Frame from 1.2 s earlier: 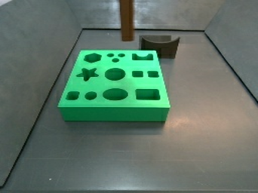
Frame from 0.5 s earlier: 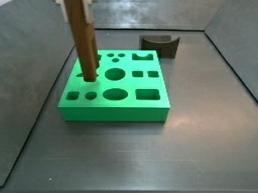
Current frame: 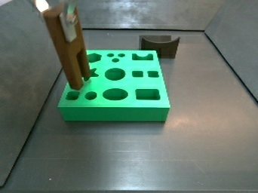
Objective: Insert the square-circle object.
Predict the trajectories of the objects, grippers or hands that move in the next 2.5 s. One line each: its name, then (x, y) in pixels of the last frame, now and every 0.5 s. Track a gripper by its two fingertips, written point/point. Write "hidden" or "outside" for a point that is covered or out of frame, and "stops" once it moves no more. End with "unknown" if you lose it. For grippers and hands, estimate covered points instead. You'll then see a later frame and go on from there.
brown two-pronged peg: (68, 45) (72, 54) (75, 55) (76, 54) (71, 56) (63, 61)
robot gripper: (71, 41)/(56, 37) (71, 50)/(60, 45) (69, 53)/(62, 46) (64, 52)/(62, 45) (54, 55)/(57, 47) (45, 62)/(51, 53)

